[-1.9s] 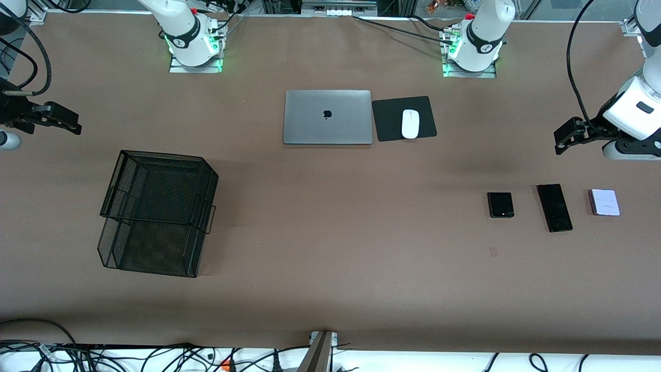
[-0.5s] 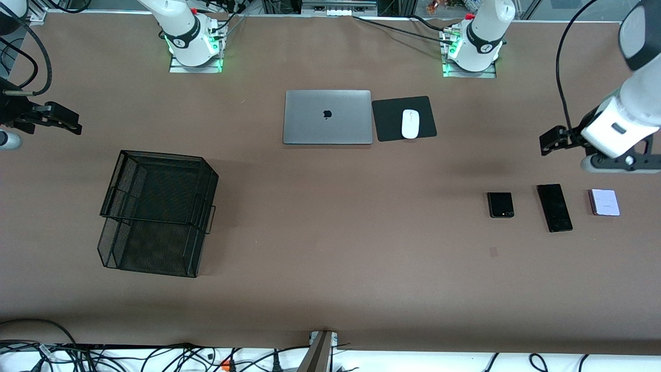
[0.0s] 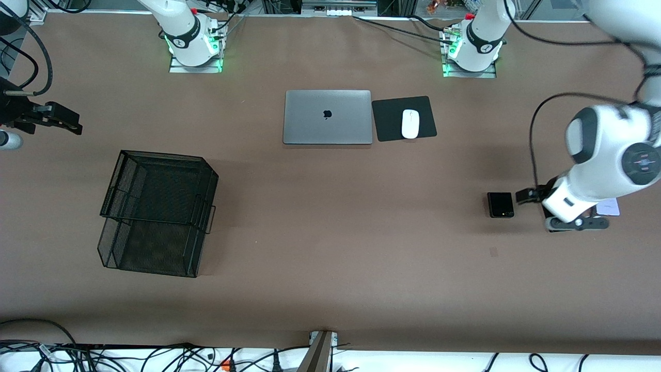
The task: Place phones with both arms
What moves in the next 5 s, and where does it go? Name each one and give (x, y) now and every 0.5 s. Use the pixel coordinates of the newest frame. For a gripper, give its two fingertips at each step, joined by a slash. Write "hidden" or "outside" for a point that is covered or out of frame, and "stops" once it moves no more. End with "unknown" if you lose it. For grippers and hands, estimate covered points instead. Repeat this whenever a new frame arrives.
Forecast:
small square black phone: (501, 205) (501, 205) (501, 205) (491, 204) (433, 201) (377, 198) (324, 195) stops
robot's left gripper: (520, 200)/(553, 200) (491, 205)/(519, 206) (485, 204)/(512, 204) (486, 206)/(508, 207) (447, 202)/(471, 206) (351, 194)/(373, 199) (313, 193)/(335, 194) (362, 207)/(389, 202) (475, 216)/(507, 213) (543, 216)/(574, 213) (544, 208)/(571, 205)
robot's right gripper: (36, 130)/(79, 132) (37, 131)/(80, 132) (38, 131)/(81, 132) (38, 131)/(81, 132) (38, 131)/(81, 132) (39, 131)/(82, 132) (39, 131)/(82, 132) (58, 137)/(100, 136) (184, 157)/(221, 157) (304, 151)/(336, 151) (309, 176)/(338, 176)

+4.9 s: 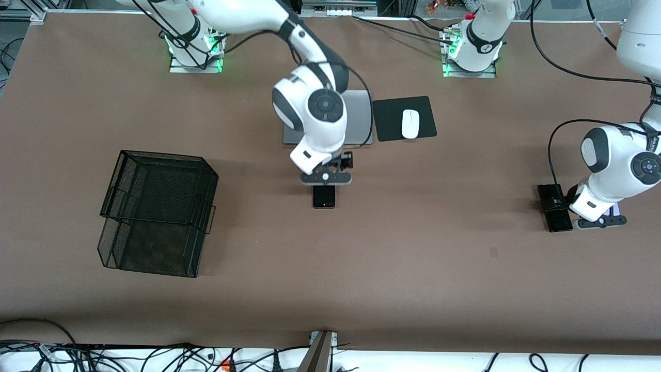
small square black phone: (324, 195) (324, 195) (324, 195) (309, 190) (289, 183) (238, 183) (180, 185) (131, 186) (133, 187) hidden (134, 187)
long black smartphone: (555, 208) (552, 209) (550, 210) (529, 211) (503, 212) (449, 204) (388, 196) (337, 188) stops
robot's left gripper: (545, 210)/(573, 207) (541, 207)/(567, 205) (541, 209)/(563, 209) (539, 210)/(564, 212) (500, 210)/(526, 213) (386, 194)/(410, 196) (333, 190)/(355, 191) (327, 185)/(349, 185) (353, 199)/(381, 197) (481, 202)/(515, 197) (572, 193)/(604, 192)
robot's right gripper: (309, 171)/(339, 171) (309, 189)/(336, 188) (310, 195)/(336, 193) (313, 196)/(335, 195) (281, 185)/(306, 186) (183, 178)/(213, 178) (110, 181)/(139, 181) (120, 181)/(145, 182) (106, 187)/(139, 188) (141, 181)/(177, 181) (271, 158)/(305, 157)

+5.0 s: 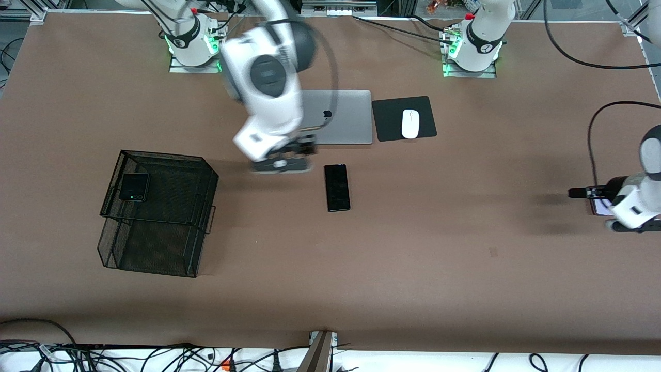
long black smartphone: (337, 188) (337, 188) (337, 188) (337, 188) (337, 189) (317, 185) (247, 180) (170, 178) (174, 178) (172, 183) (172, 189)
lilac folded phone: (604, 203) (604, 203) (604, 203) (605, 206) (562, 208) (474, 201) (394, 195) (341, 188) stops
robot's left gripper: (571, 193)/(603, 192) (597, 195)/(625, 197) (589, 201)/(615, 204) (590, 204)/(614, 208) (555, 203)/(582, 209) (465, 198)/(489, 205) (376, 192)/(400, 197) (331, 185)/(353, 187) (340, 194)/(368, 195) (438, 186)/(472, 187) (528, 169)/(570, 174)
robot's right gripper: (269, 158)/(303, 158) (324, 163)/(354, 159) (328, 184)/(354, 180) (324, 191)/(350, 185) (325, 192)/(347, 188) (309, 186)/(333, 184) (228, 179)/(256, 182) (153, 180)/(181, 183) (162, 178)/(187, 179) (154, 184)/(185, 185) (140, 174)/(176, 175)

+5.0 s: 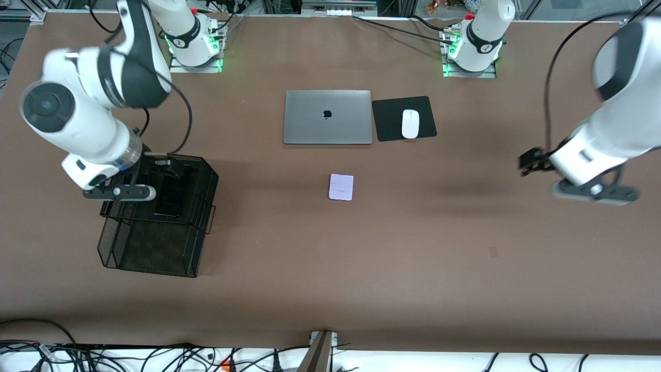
lilac folded phone: (341, 187) (341, 187) (341, 187) (341, 187) (340, 187) (340, 188) (325, 190) (251, 201) (177, 211) (139, 240) (139, 249)
robot's left gripper: (526, 170)/(568, 175) (552, 132)/(599, 135) (548, 137)/(593, 140) stops
robot's right gripper: (140, 175)/(176, 176) (228, 152)/(263, 159) (316, 156)/(346, 165) (328, 174)/(355, 181) (329, 182)/(354, 188) (326, 184)/(352, 190) (328, 187)/(350, 192) (288, 179)/(315, 185) (168, 205)/(198, 207) (114, 246)/(146, 243) (138, 254)/(165, 250)

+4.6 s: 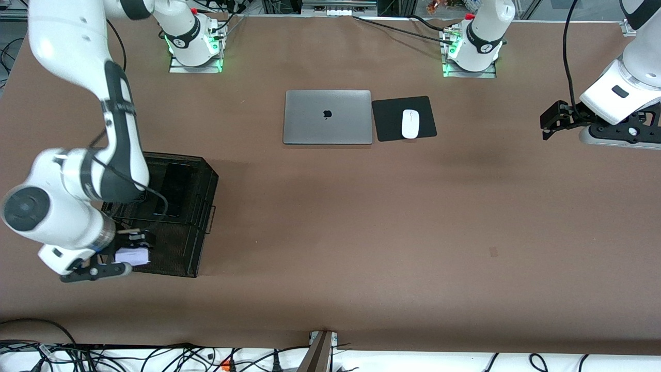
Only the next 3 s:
lilac folded phone: (132, 248) (141, 249) (149, 249) (156, 250) stops
robot's right gripper: (118, 250)/(149, 247) (141, 253)/(168, 249) (126, 252)/(158, 247) (87, 214)/(123, 210) (57, 166)/(96, 164) (37, 131)/(78, 132) (37, 131)/(79, 132)

